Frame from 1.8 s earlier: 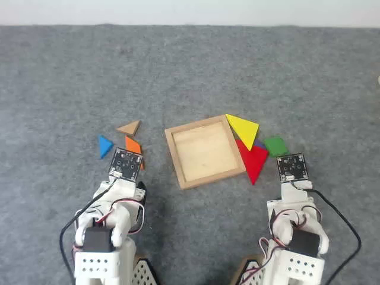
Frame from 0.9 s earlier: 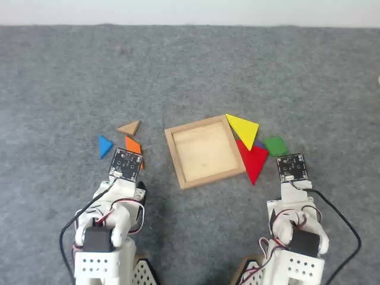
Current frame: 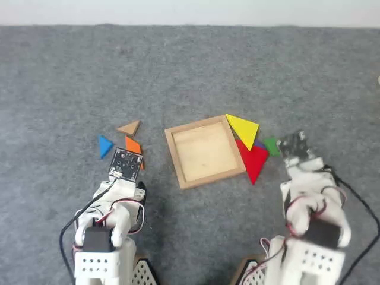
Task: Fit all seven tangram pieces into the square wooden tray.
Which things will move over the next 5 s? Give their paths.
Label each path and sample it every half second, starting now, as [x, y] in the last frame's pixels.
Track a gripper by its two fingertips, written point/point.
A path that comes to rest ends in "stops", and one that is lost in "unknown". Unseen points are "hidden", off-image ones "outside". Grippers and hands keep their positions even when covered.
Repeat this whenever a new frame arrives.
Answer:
large red triangle: [252, 159] [252, 159] [252, 159] [261, 158] [268, 158] [268, 157] [239, 155] [209, 152] [196, 150] [206, 149] [212, 150]
green square piece: [275, 146] hidden hidden hidden hidden hidden hidden hidden [283, 143] stops
right gripper: [289, 180]/[293, 179] [255, 145]/[261, 142] [243, 156]/[265, 143] [256, 158]/[269, 152] [265, 157]/[273, 153] [265, 155]/[271, 153] [235, 152]/[241, 150] [205, 150]/[211, 147] [192, 147]/[198, 145] [203, 145]/[209, 143] [209, 146]/[215, 145]

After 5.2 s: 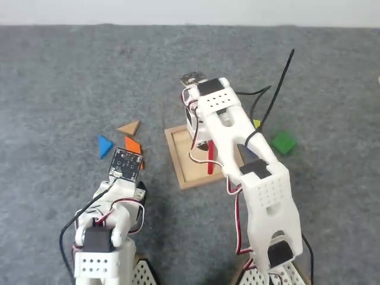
large red triangle: [212, 151] [199, 138] [180, 140] [213, 149] [214, 149] [214, 149] [210, 163] [208, 168] stops
right gripper: [208, 148]/[214, 147] [196, 135]/[202, 134] [179, 135]/[185, 137] [197, 152]/[230, 160] [211, 123]/[233, 128] [220, 128]/[239, 131] [208, 144]/[220, 145] [208, 147]/[215, 147] [254, 137]/[261, 135] [251, 141]/[262, 133] [247, 138]/[261, 125]

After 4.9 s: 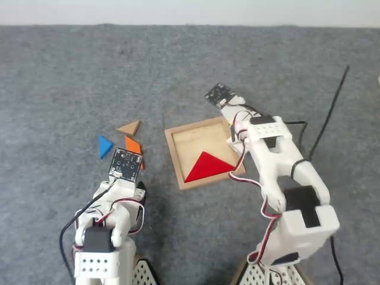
large yellow triangle: [249, 128] [248, 126] [246, 125] [250, 124] [219, 145] [201, 155] [195, 157] [198, 149] stops
right gripper: [247, 140]/[262, 125] [247, 132]/[256, 123] [248, 129]/[252, 124] [251, 127]/[255, 122] [222, 147]/[224, 142] [207, 156]/[205, 150] [201, 156]/[198, 151] [204, 147]/[200, 142] [205, 140]/[197, 131] [217, 117]/[218, 107] [230, 95]/[238, 88]

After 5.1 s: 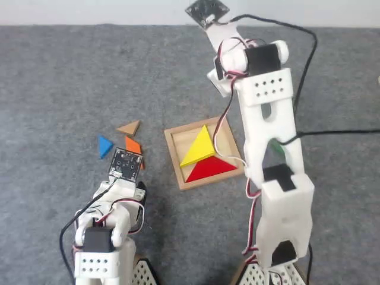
large yellow triangle: [199, 149] [199, 149] [199, 149] [199, 149] [199, 149] [199, 149] [199, 149] [197, 149] [189, 148] [185, 147] hidden
right gripper: [232, 91]/[240, 87] [240, 109]/[246, 107] [241, 147]/[246, 145] [228, 132]/[233, 130] [220, 134]/[225, 132] [214, 142]/[219, 139] [216, 143]/[221, 141] [212, 143]/[217, 141] [201, 142]/[206, 140] [191, 145]/[195, 142] [182, 155]/[186, 152]

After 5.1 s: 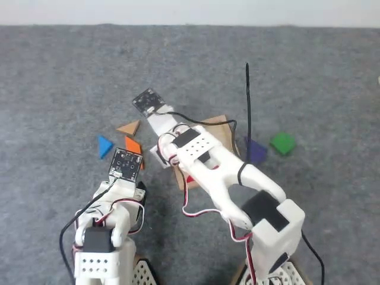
large yellow triangle: hidden hidden [181, 159] [181, 159] [182, 158] [182, 157] [184, 157] stops
right gripper: [180, 157]/[184, 154] [192, 166]/[196, 163] [198, 166]/[202, 162] [196, 164]/[200, 160] [196, 164]/[200, 161] [187, 171]/[191, 168] [187, 175]/[190, 171] [192, 174]/[196, 171] [204, 164]/[208, 161] [216, 153]/[221, 151] [230, 154]/[235, 152]

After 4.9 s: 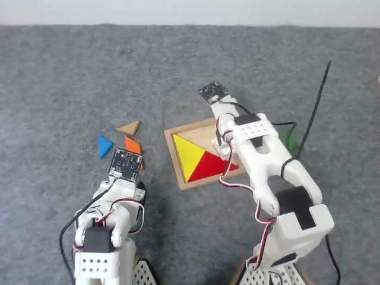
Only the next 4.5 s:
large red triangle: [210, 167] [197, 172] [204, 176] [213, 181] [212, 188] [208, 192] stops
large yellow triangle: [188, 156] [179, 157] [184, 161] [193, 167] [192, 173] [189, 176] stops
square wooden tray: [205, 153] [197, 156] [203, 160] [213, 164] [212, 171] [209, 175] stops
right gripper: [230, 153]/[235, 151] [229, 159]/[233, 157] [235, 162]/[239, 159] [245, 164]/[249, 162] [245, 171]/[250, 170] [248, 176]/[253, 174] [257, 177]/[262, 175] [266, 176]/[271, 174] [272, 172]/[279, 171] [270, 171]/[280, 169]

